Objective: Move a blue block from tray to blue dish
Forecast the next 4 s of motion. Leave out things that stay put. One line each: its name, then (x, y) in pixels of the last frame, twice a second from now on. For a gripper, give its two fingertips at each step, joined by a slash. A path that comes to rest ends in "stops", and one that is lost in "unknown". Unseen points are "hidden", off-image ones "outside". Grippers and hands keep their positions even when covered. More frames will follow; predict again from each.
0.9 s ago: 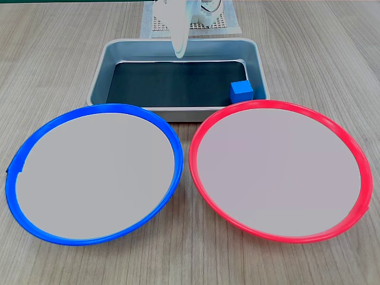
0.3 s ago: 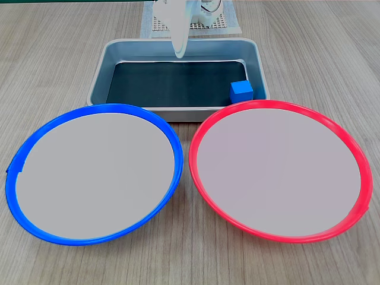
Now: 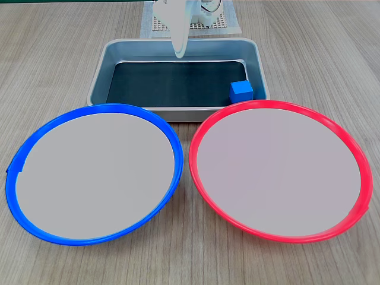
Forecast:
blue block: (242, 93) (242, 93) (242, 93) (239, 89) (236, 86) (177, 57) (112, 174) (100, 194) (100, 188)
white robot gripper: (179, 58)/(180, 54) (189, 43)/(189, 46) (235, 66)/(220, 52) (235, 80)/(223, 65) (235, 93)/(227, 78) (171, 64)/(176, 55) (95, 131)/(110, 114) (149, 76)/(155, 68) (184, 50)/(185, 47)

